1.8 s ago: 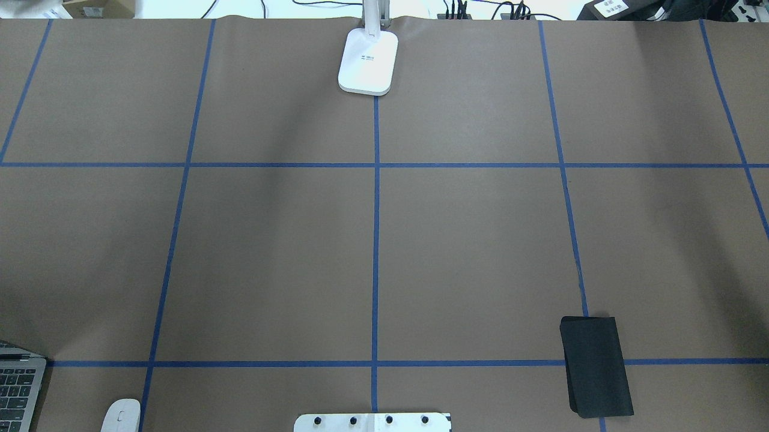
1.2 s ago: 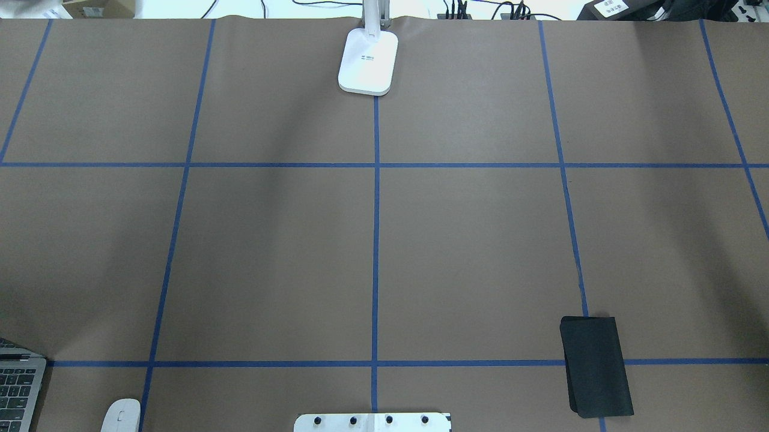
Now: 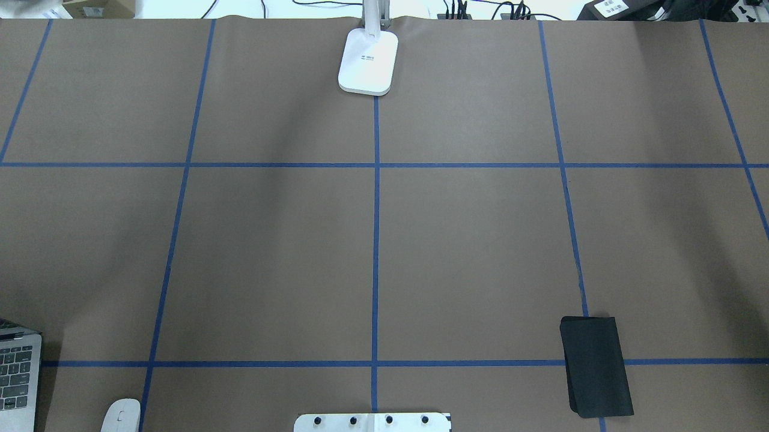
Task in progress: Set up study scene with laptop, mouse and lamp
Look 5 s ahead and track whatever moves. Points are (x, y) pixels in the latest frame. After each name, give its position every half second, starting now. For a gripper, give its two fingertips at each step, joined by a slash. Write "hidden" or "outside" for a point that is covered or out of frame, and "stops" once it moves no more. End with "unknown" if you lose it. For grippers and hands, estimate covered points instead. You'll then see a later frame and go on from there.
open grey laptop: (18, 377) (27, 332) (53, 259) (127, 219) (177, 192) (217, 169) (248, 154) (261, 149) (267, 146) stops
robot's left gripper: outside outside outside (83, 141)/(82, 144) (165, 109)/(165, 112) (219, 82)/(219, 85) (255, 87)/(255, 90) (268, 80)/(267, 83) (272, 80)/(271, 86) (260, 73)/(259, 114) (179, 154)/(203, 198)
robot's right gripper: outside outside outside outside outside outside outside outside outside outside (692, 215)/(735, 214)

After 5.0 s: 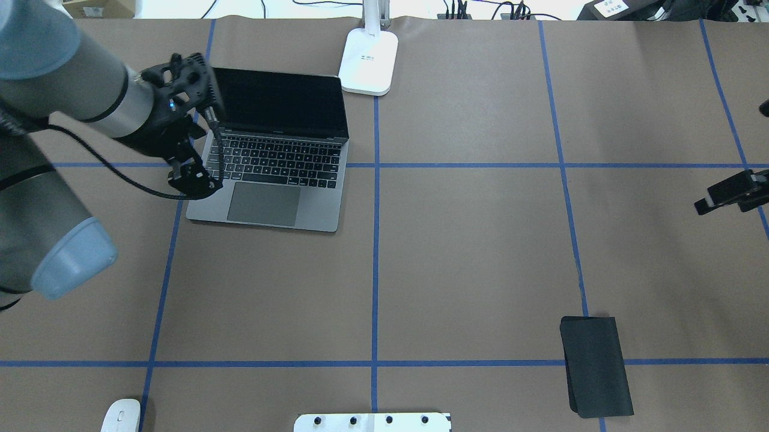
black mouse pad: (596, 366) (596, 366) (596, 366) (596, 366) (596, 366) (596, 366) (596, 366) (596, 366) (595, 364) (590, 347) (584, 322)
robot's left gripper: (182, 152)/(205, 196) (160, 243)/(207, 261) (128, 296)/(181, 309) (101, 307)/(156, 320) (97, 309)/(151, 321) (93, 308)/(147, 321) (86, 308)/(141, 321) (82, 307)/(137, 321) (81, 307)/(136, 322) (77, 308)/(131, 323) (72, 310)/(127, 325)
robot's right gripper: (695, 213)/(738, 212) (649, 278)/(689, 275) (617, 329)/(657, 326) (610, 356)/(651, 352) (607, 371)/(646, 366) (608, 384)/(643, 379) (611, 388)/(640, 383) (616, 389)/(637, 386) (623, 387)/(630, 386) (624, 377)/(625, 377) (614, 352)/(615, 352)

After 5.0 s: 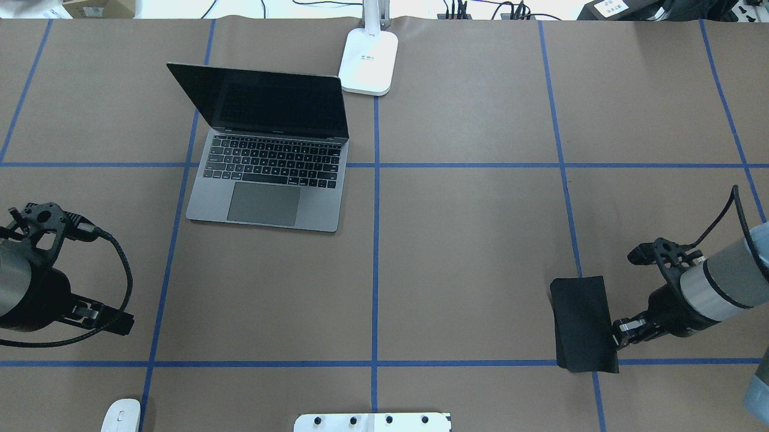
black mouse pad: (584, 324) (581, 273) (572, 217) (530, 160) (500, 139) (483, 136) (468, 135) (467, 207) (474, 260) (476, 268) (476, 268)
robot's left gripper: (72, 310)/(127, 325) (64, 316)/(122, 326) (60, 322)/(121, 321) (44, 335)/(106, 331) (37, 356)/(99, 353) (40, 366)/(102, 366) (44, 367)/(105, 367) (44, 367)/(105, 367) (53, 366)/(112, 366) (62, 372)/(118, 374) (73, 388)/(128, 392)
robot's right gripper: (614, 354)/(615, 353) (604, 298)/(604, 298) (583, 232)/(584, 232) (540, 175)/(541, 175) (512, 157)/(513, 156) (494, 146)/(495, 146) (481, 144)/(483, 144) (474, 148)/(483, 146) (465, 146)/(507, 135) (481, 141)/(526, 122) (477, 137)/(521, 117)

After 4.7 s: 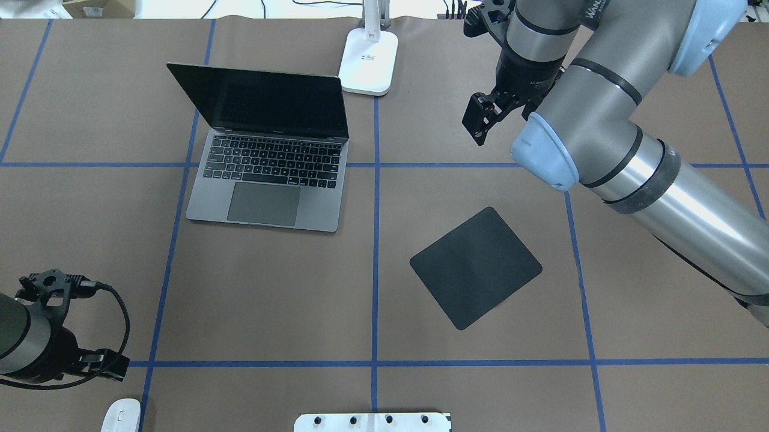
robot's left gripper: (67, 377)/(122, 379) (77, 395)/(131, 400) (87, 401)/(140, 406) (86, 410)/(138, 415) (85, 419)/(137, 424) (90, 424)/(141, 428) (96, 425)/(145, 430) (94, 431)/outside (93, 431)/outside outside outside

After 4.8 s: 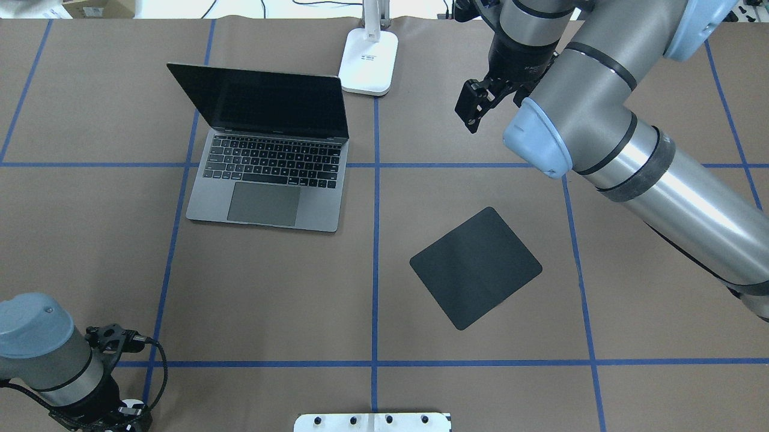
white computer mouse: (126, 420) (134, 405) (142, 391) (166, 359) (227, 296) (296, 260) (365, 225) (415, 230) (451, 245) stops
robot's left gripper: outside outside (116, 408)/(149, 409) (162, 336)/(194, 335) (233, 260)/(262, 257) (298, 224)/(328, 220) (368, 216)/(400, 211) (425, 228)/(458, 225) (433, 239)/(464, 238) (428, 240)/(470, 241) (378, 219)/(427, 222)
robot's right gripper: (474, 128)/(517, 107) (474, 128)/(518, 107) (480, 127)/(524, 106) (527, 115)/(573, 96) (585, 93)/(635, 77) (637, 85)/(688, 74) (672, 89)/(721, 78) (719, 74)/outside (731, 69)/outside (733, 67)/outside (744, 75)/outside

